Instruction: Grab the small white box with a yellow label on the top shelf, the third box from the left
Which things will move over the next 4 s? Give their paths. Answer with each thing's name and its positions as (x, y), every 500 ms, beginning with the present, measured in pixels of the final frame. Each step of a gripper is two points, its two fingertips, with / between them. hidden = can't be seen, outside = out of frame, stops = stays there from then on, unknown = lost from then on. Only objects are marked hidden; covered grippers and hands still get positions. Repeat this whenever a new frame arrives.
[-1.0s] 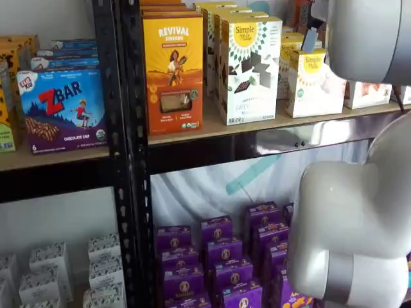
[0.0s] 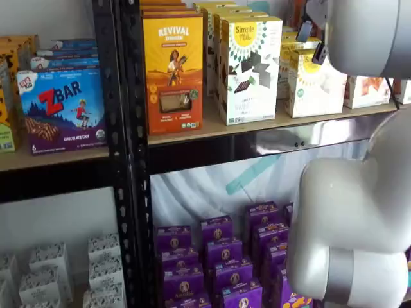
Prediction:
small white box with yellow label: (316, 83) (316, 83) (316, 83) (316, 83) (317, 84) (317, 84) (321, 86) (324, 89) (327, 90)
robot gripper: (301, 41)/(317, 64) (305, 50)/(324, 69) (306, 55)/(324, 75) (306, 60)/(320, 78) (308, 64)/(317, 80) (309, 67)/(315, 80) (313, 69)/(319, 81) (316, 70)/(323, 82) (319, 71)/(326, 83)

